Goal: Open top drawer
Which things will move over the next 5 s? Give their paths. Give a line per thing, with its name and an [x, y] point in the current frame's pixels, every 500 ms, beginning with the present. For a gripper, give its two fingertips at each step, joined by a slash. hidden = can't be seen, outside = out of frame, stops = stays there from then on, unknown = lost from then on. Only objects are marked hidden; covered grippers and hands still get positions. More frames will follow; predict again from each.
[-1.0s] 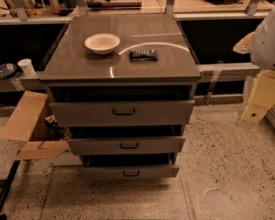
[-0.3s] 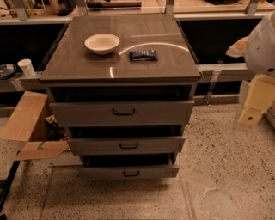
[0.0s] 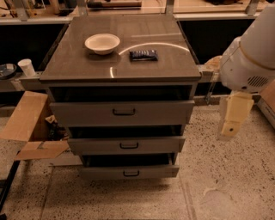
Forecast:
gray drawer with black handle: [122, 107] [122, 107] [122, 107] [122, 107] [122, 107] [122, 107] [122, 107] [122, 108] [122, 110] [122, 115] [122, 121]
robot gripper with yellow fingers: [205, 65]/[223, 139] [181, 94]/[203, 153] [173, 102]/[195, 156] [167, 102]/[188, 152] [165, 98]/[180, 145] [162, 96]/[176, 140] [160, 97]/[171, 137] [158, 101]/[167, 134] [156, 104]/[163, 131] [159, 110]/[168, 136] [161, 116]/[172, 142]

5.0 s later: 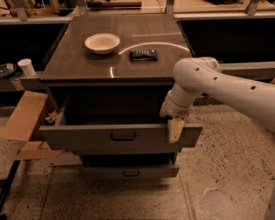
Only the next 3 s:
gray drawer with black handle: [122, 121] [122, 122] [122, 123] [121, 125] [121, 131] [120, 137] [120, 137]
robot gripper with yellow fingers: [161, 116]/[172, 142] [158, 107]/[175, 148] [158, 113]/[178, 156] [159, 126]/[174, 159] [162, 139]/[174, 161] [165, 139]/[182, 169] [162, 124]/[186, 172]

